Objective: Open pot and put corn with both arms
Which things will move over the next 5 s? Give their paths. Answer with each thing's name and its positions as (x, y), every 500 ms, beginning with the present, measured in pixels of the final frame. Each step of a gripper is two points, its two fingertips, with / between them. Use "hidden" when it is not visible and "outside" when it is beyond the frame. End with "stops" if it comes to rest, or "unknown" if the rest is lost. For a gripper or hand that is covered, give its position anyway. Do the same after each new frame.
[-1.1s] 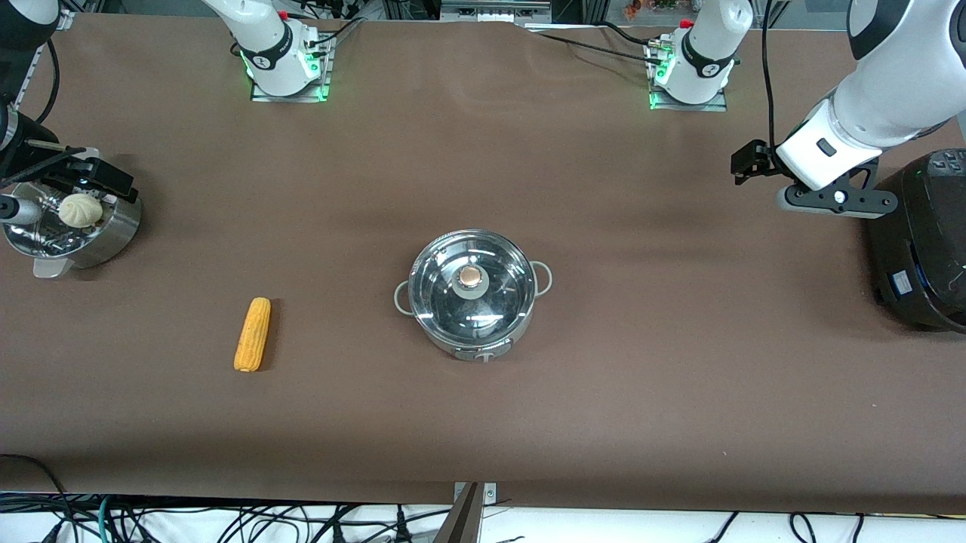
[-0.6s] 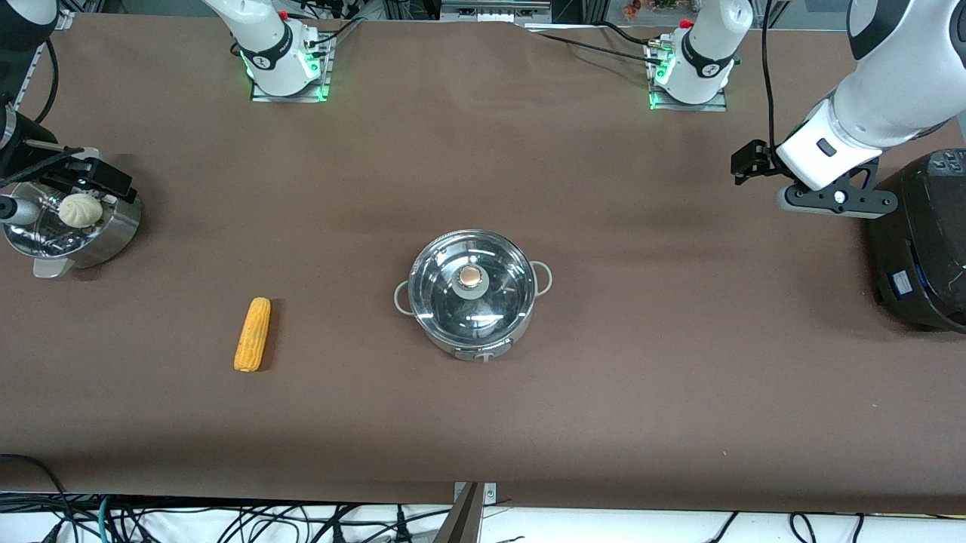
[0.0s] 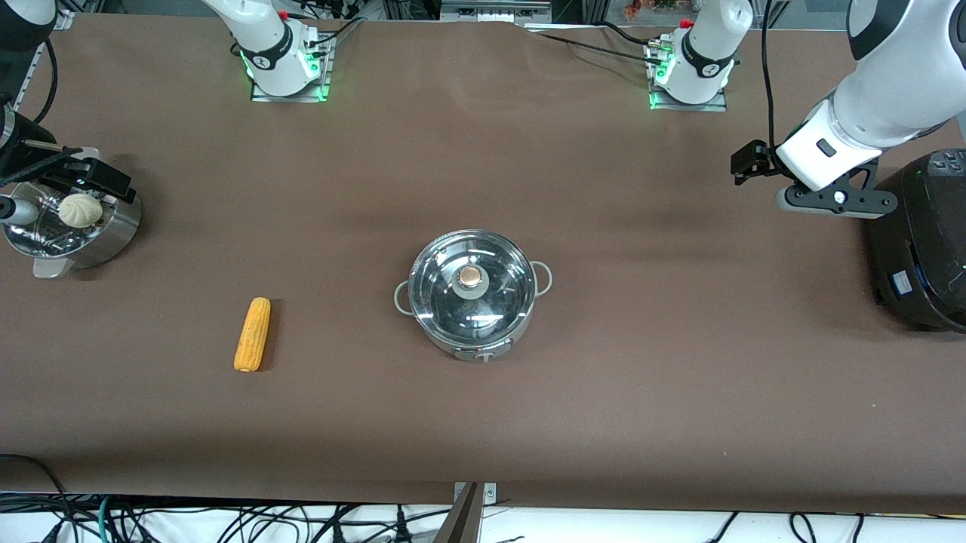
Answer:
yellow corn cob: (252, 335) (252, 335) (252, 335) (252, 335) (252, 335) (252, 335) (252, 335) (252, 335) (245, 327) (266, 287) (403, 250)
glass pot lid with knob: (471, 285) (471, 285) (471, 285) (471, 285) (471, 285) (471, 285) (471, 285) (471, 285) (491, 278) (580, 279) (672, 285)
robot's left gripper: (739, 179)/(798, 184) (738, 179)/(797, 184) (734, 178)/(792, 184) (727, 181)/(785, 187) (592, 246)/(643, 263) (456, 266)/(502, 282) (447, 274)/(491, 290) (450, 281)/(478, 291) (467, 269)/(491, 277) (563, 273)/(589, 279) (652, 283)/(675, 292)
robot's right gripper: (71, 189)/(129, 198) (72, 189)/(130, 198) (73, 190)/(130, 199) (73, 190)/(130, 199) (95, 206)/(149, 214) (193, 296)/(233, 301) (211, 313)/(250, 317) (225, 328)/(262, 332) (244, 333)/(262, 335) (245, 289)/(260, 290) (394, 254)/(411, 254)

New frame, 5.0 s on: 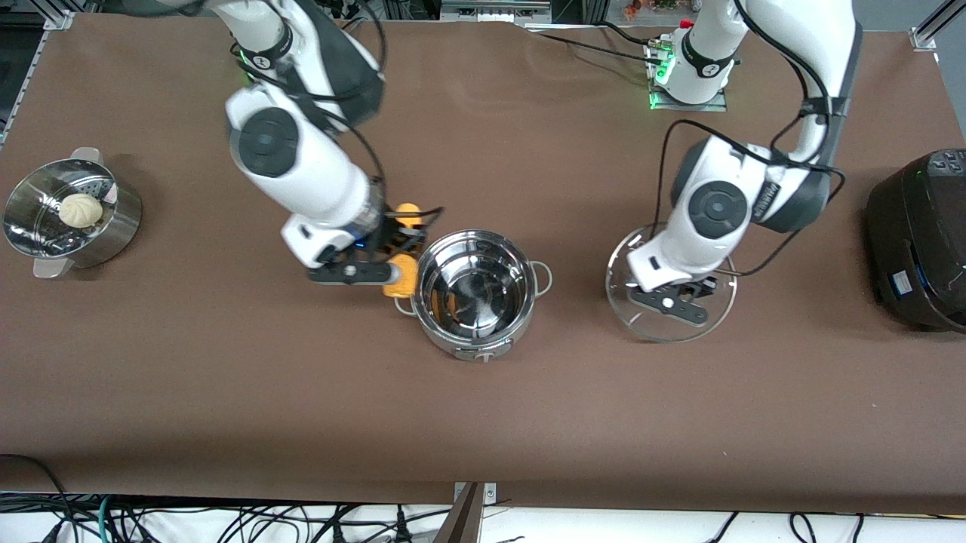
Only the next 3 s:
yellow corn cob: (403, 250) (468, 280) (475, 285) (482, 298) (495, 299) stops
robot's left gripper: (652, 283)/(675, 292) (679, 281)/(711, 294) (712, 213)/(766, 228) (745, 181)/(805, 192) (753, 192)/(813, 203) stops
robot's right gripper: (394, 254)/(411, 254) (463, 283)/(478, 283) (464, 286)/(488, 285) (371, 276)/(422, 277) (172, 274)/(229, 281) (88, 259)/(139, 270) (105, 224)/(157, 231)

